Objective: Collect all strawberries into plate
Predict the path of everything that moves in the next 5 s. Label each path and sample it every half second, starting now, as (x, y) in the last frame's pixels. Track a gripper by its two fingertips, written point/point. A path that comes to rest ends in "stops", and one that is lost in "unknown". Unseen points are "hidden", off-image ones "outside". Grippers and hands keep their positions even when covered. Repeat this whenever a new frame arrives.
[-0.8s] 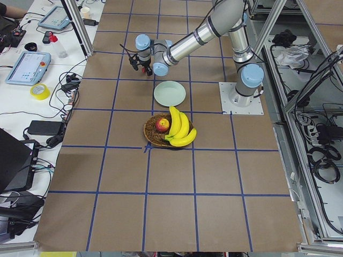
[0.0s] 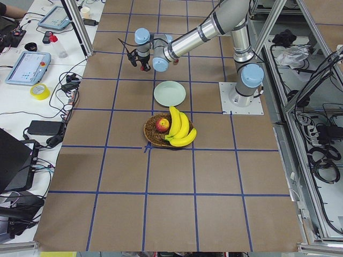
red strawberry with green top: (143, 68) (153, 77) (163, 85) (166, 91) (166, 95) (166, 100) stops
red strawberry: hidden hidden hidden hidden hidden hidden hidden hidden hidden (159, 64) (159, 72)
robot's left gripper: (146, 71)/(144, 68) (154, 77)/(152, 73) (167, 87)/(165, 83) (169, 95)/(167, 88) (161, 85)/(157, 74) (159, 71)/(153, 62) (161, 69)/(154, 60) (166, 70)/(160, 62) (166, 68)/(163, 65) (162, 66)/(160, 63) (158, 74)/(156, 71)

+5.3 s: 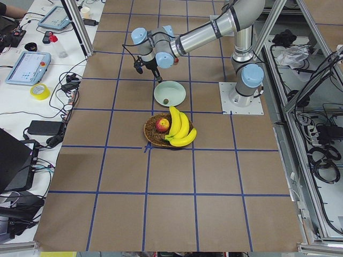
red strawberry: (159, 80) (172, 89) (181, 95) stops
red strawberry: (176, 60) hidden hidden hidden (174, 60) (171, 60) (168, 59) (165, 74) (164, 88) (165, 90) (165, 90)
robot's left gripper: (160, 82)/(159, 79) (166, 91)/(163, 85) (167, 78)/(162, 69) (172, 66)/(166, 57) (180, 65)/(175, 56) (181, 65)/(178, 61) (171, 63)/(170, 60) (165, 79)/(164, 76) (167, 86)/(165, 82) (159, 76)/(156, 66) (158, 55)/(157, 45)

